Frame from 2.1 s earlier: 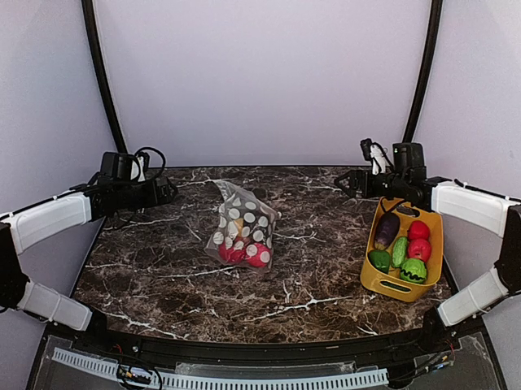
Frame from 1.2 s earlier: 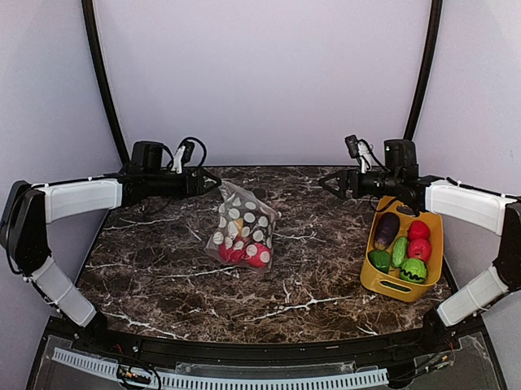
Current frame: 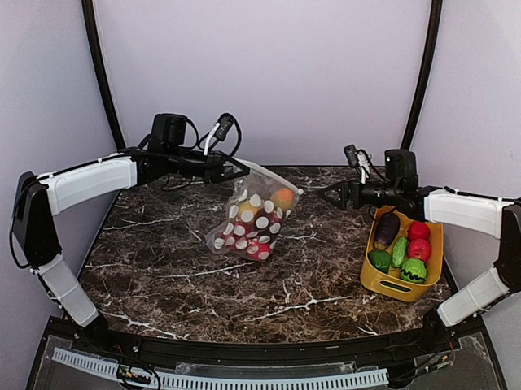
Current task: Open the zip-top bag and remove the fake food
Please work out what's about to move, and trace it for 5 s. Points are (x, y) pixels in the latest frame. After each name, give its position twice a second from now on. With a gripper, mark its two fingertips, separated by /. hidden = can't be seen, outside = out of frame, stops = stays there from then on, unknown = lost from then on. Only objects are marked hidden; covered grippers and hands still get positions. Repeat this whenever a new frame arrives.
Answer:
polka-dot zip-top bag: (253, 213) (239, 229) (234, 237) (248, 229) (261, 228) (246, 239) (240, 244) (237, 248) (240, 249) (241, 249) (244, 252)
green and orange mango: (281, 202) (273, 222) (268, 229) (278, 216) (288, 213) (276, 233) (268, 241) (262, 247) (266, 249) (267, 249) (269, 253)
yellow peach: (248, 211) (237, 225) (233, 232) (249, 221) (265, 217) (254, 227) (247, 232) (242, 236) (246, 237) (246, 237) (251, 241)
red apple: (236, 236) (215, 249) (210, 257) (234, 248) (257, 246) (241, 253) (235, 259) (234, 266) (237, 268) (238, 268) (242, 272)
pinkish red fruit: (258, 249) (238, 270) (234, 277) (263, 255) (292, 242) (276, 256) (270, 261) (270, 268) (275, 269) (276, 270) (280, 275)
dark purple fruit: (263, 223) (243, 247) (239, 254) (259, 243) (276, 240) (259, 252) (252, 258) (247, 264) (248, 265) (248, 266) (250, 269)
robot's left gripper: (248, 171)/(248, 171) (230, 192)/(230, 192) (227, 195)/(226, 195) (228, 190)/(224, 196) (209, 158)/(216, 182) (245, 201)/(247, 224) (248, 224)/(248, 225) (233, 221)/(233, 222) (235, 222)/(235, 223) (235, 222)/(235, 222) (235, 215)/(235, 227)
robot's right gripper: (319, 193)/(333, 187) (316, 209)/(321, 196) (283, 214)/(284, 201) (281, 212)/(281, 212) (285, 194)/(285, 194) (271, 216)/(271, 216) (270, 225)/(274, 213) (292, 235)/(295, 215) (280, 227)/(282, 212) (277, 224)/(277, 212) (275, 219)/(275, 219)

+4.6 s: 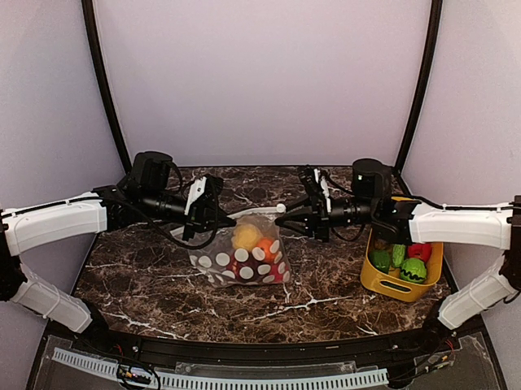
polka-dot zip-top bag: (241, 249) (245, 254) (248, 257) (248, 257) (248, 257) (248, 259) (254, 256) (264, 251) (270, 253) stops
green and orange mango: (267, 249) (269, 255) (271, 259) (271, 260) (272, 260) (276, 261) (283, 258) (292, 254) (297, 256) stops
yellow peach: (247, 237) (252, 242) (257, 246) (257, 246) (255, 247) (255, 248) (259, 246) (266, 244) (272, 247) stops
red apple: (238, 268) (244, 273) (248, 277) (248, 278) (248, 278) (249, 279) (252, 277) (258, 275) (262, 275) stops
pinkish red fruit: (277, 271) (281, 277) (285, 281) (286, 281) (286, 280) (289, 280) (292, 277) (299, 273) (303, 276) stops
dark purple fruit: (248, 266) (251, 271) (253, 274) (253, 274) (254, 275) (259, 277) (265, 275) (274, 271) (279, 272) stops
robot's left gripper: (235, 222)/(235, 222) (236, 209)/(236, 228) (266, 199)/(265, 218) (277, 207)/(276, 218) (277, 216)/(277, 219) (271, 218)/(271, 221) (249, 220)/(249, 223) (231, 222)/(232, 225) (217, 229)/(218, 232) (208, 229)/(209, 232) (206, 203)/(213, 226)
robot's right gripper: (276, 222)/(276, 216) (273, 219)/(273, 219) (270, 224)/(270, 224) (270, 225)/(270, 225) (273, 224)/(273, 224) (276, 225)/(276, 225) (294, 219)/(294, 218) (309, 216)/(309, 215) (318, 217)/(318, 217) (321, 216)/(321, 215) (317, 219)/(317, 219)

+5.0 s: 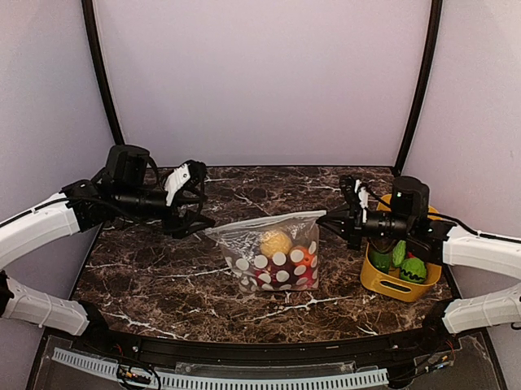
polka-dot zip-top bag: (271, 251) (267, 254) (266, 254) (265, 254) (245, 235) (225, 235) (225, 250) (229, 251) (230, 252) (232, 251) (238, 256)
green and orange mango: (300, 257) (298, 257) (298, 258) (298, 258) (270, 233) (243, 229) (242, 244) (248, 246) (250, 246) (249, 244) (255, 253)
yellow peach: (275, 244) (272, 246) (270, 247) (270, 247) (241, 231) (211, 237) (209, 253) (215, 254) (217, 254) (217, 253) (222, 255)
red apple: (262, 275) (262, 275) (262, 275) (262, 275) (234, 258) (199, 256) (191, 267) (196, 269) (197, 269) (198, 268) (201, 266)
pinkish red fruit: (305, 276) (305, 276) (305, 276) (305, 276) (268, 254) hidden hidden hidden hidden hidden hidden
dark purple fruit: (281, 271) (279, 273) (279, 273) (278, 273) (252, 252) hidden hidden hidden hidden hidden hidden
robot's left gripper: (207, 199)/(214, 222) (240, 213)/(242, 225) (244, 219)/(244, 227) (247, 230)/(247, 235) (238, 217)/(238, 218) (217, 208)/(217, 209) (241, 234)/(241, 235) (251, 234)/(251, 234) stops
robot's right gripper: (317, 219)/(317, 219) (309, 221)/(309, 220) (306, 223)/(306, 223) (306, 223)/(306, 223) (292, 211)/(292, 211) (257, 204)/(259, 199) (287, 240)/(292, 234) (266, 237)/(272, 239) (251, 229)/(256, 234) (252, 233)/(252, 233) (276, 258)/(276, 258)

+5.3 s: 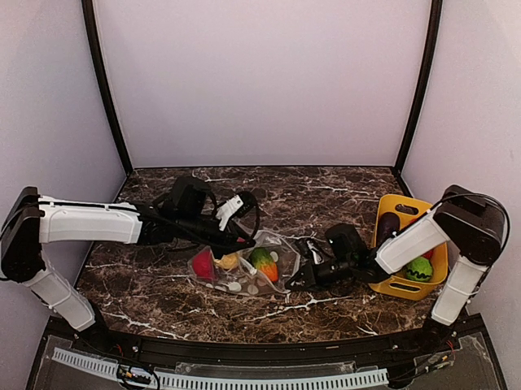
polka-dot zip-top bag: (243, 262) (236, 258) (236, 258) (234, 259) (231, 259) stops
green and orange mango: (264, 264) (255, 261) (255, 262) (255, 261) (254, 261) (255, 260) (260, 256) (289, 239) (336, 219) (388, 210) (399, 226)
yellow peach: (227, 258) (217, 258) stops
red apple: (204, 265) (197, 267) stops
robot's right gripper: (286, 285)/(287, 285) (273, 273)/(274, 273) (279, 253)/(288, 251) (254, 254)/(266, 251) (240, 262)/(261, 258) (245, 266)/(260, 262) (251, 259)/(265, 255) (277, 262)/(290, 258) (332, 219)/(346, 221) (386, 215)/(399, 222) (391, 223)/(408, 232)

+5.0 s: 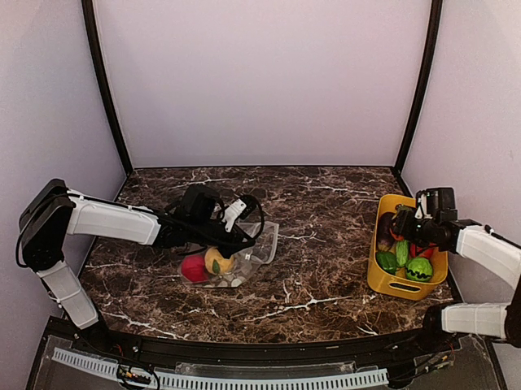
polka-dot zip-top bag: (230, 256) (229, 254) (229, 252) (230, 252) (225, 256) (220, 258) (215, 263) (213, 264) (223, 266) (222, 267) (216, 270)
green and orange mango: (399, 225) (396, 239) (396, 241) (396, 241) (396, 241) (396, 241) (396, 241) hidden (396, 241) (396, 241) hidden
yellow peach: (219, 261) (218, 260) (217, 263) (217, 267) (217, 271) (217, 273) (211, 277) (208, 280) (224, 280) (227, 282) (218, 284)
red apple: (194, 268) (193, 268) (192, 267) (191, 267) (191, 267) (190, 266) (184, 266) (179, 266) (194, 271) (197, 273) (189, 275)
robot's left gripper: (253, 242)/(253, 242) (252, 243)/(252, 244) (247, 235)/(248, 235) (249, 238)/(249, 239) (249, 246)/(250, 246) (251, 244)/(251, 244) (244, 252)/(244, 252) (238, 261)/(239, 261) (264, 264)/(264, 264) (264, 249)/(264, 249) (256, 266)/(256, 266)
robot's right gripper: (391, 223)/(407, 231) (386, 209)/(406, 215) (329, 224)/(343, 219) (278, 248)/(287, 238) (248, 255)/(255, 243) (223, 264)/(231, 246) (219, 277)/(226, 255) (230, 285)/(238, 265) (247, 280)/(255, 264) (232, 281)/(240, 260) (223, 293)/(231, 268)

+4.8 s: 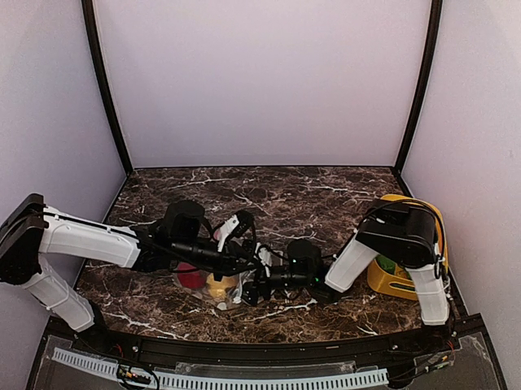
polka-dot zip-top bag: (217, 271) (212, 269) (212, 270) (212, 271) (215, 271) (216, 268) (211, 265) (210, 264) (213, 261) (219, 256) (219, 256)
yellow peach: (221, 285) (211, 282) (212, 283) (212, 284) (217, 284) (217, 280) (217, 275) (230, 270) (250, 269) (281, 262) (353, 201)
red apple: (191, 275) (185, 275) (184, 274) (184, 273) (188, 277) (190, 274) (189, 273) (189, 272) (187, 268) (187, 265) (187, 264)
pinkish red fruit: (223, 239) (208, 238) (212, 240) (214, 241) (213, 241) (212, 238) (207, 232) (210, 233) (210, 232) stops
dark purple fruit: hidden hidden (212, 259) (212, 259) (216, 260) (217, 257) (211, 251) (211, 251) (211, 248) (211, 244) (212, 244)
robot's left gripper: (259, 262)/(259, 263) (253, 267)/(253, 267) (223, 228)/(240, 245) (170, 241)/(197, 246) (197, 258)/(201, 258) (203, 253)/(204, 253) (210, 254)/(210, 253) (206, 250)/(206, 250) (199, 244)/(199, 244) stops
robot's right gripper: (226, 292)/(234, 268) (219, 289)/(226, 265) (227, 293)/(234, 269) (225, 296)/(231, 269) (228, 291)/(235, 267) (222, 288)/(230, 264) (210, 284)/(220, 260) (223, 283)/(231, 265) (239, 284)/(247, 266) (267, 273)/(277, 257) (348, 201)/(366, 200)

